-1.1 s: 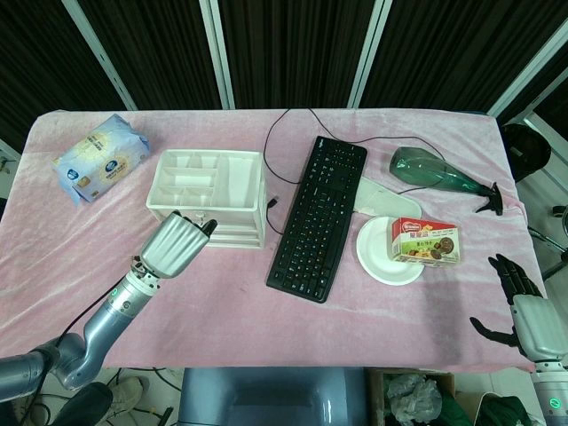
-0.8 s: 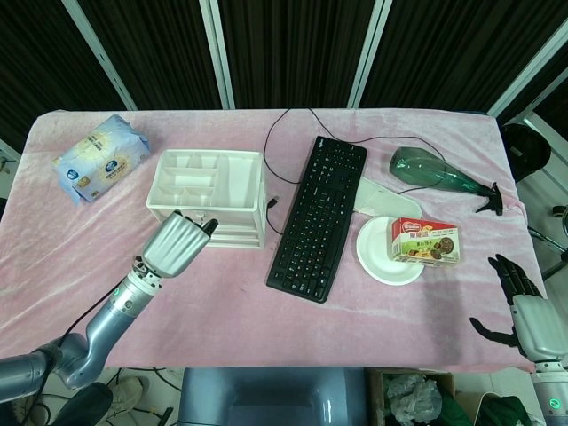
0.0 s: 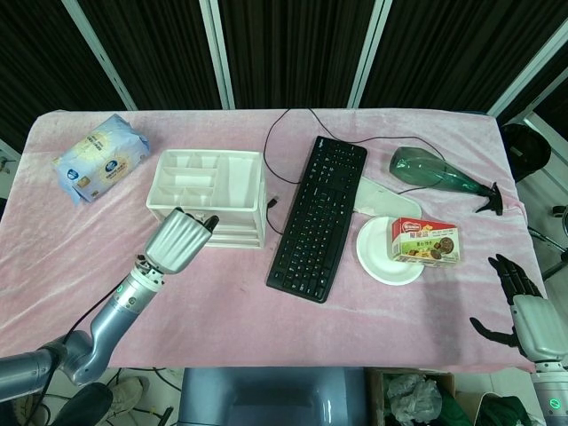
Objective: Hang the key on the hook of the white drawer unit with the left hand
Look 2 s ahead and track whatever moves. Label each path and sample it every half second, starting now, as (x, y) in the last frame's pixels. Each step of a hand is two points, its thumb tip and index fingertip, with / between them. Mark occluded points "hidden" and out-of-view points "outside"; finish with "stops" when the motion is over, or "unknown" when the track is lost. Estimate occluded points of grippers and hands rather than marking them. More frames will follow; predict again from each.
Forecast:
left robot hand: (215, 217)/(204, 225) (217, 217)/(207, 224) (217, 214)/(207, 223) (200, 215)/(188, 234) (136, 258)/(128, 231)

